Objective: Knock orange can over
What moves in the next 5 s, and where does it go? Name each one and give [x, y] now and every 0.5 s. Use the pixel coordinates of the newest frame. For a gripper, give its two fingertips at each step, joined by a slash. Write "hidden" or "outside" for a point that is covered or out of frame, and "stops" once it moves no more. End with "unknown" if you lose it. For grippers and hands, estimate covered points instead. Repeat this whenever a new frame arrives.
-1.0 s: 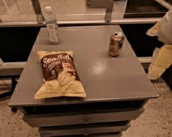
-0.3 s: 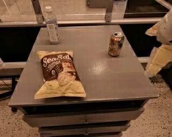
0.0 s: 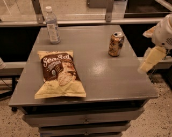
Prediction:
orange soda can: [116, 44] [116, 44] [116, 44] [116, 44] [116, 44] [112, 42] [107, 39] [103, 40] [102, 48] [103, 52] [104, 54]
robot gripper: [140, 71]/[143, 34] [130, 64]/[140, 33] [120, 56]/[136, 32] [115, 52]/[129, 36] [110, 48]/[118, 40] [107, 46]/[114, 37] [104, 45]/[109, 34] [102, 46]/[105, 35] [104, 54]/[100, 43] [106, 57]/[101, 47] [108, 59]/[101, 49]

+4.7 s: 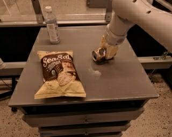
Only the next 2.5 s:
orange soda can: [103, 54] [104, 54] [106, 57] [103, 53] [102, 52] [102, 51]
robot gripper: [107, 58]/[101, 48] [108, 59]/[101, 49] [114, 65]/[99, 42] [120, 65]/[102, 38] [130, 61]/[114, 33] [141, 55]/[131, 28]

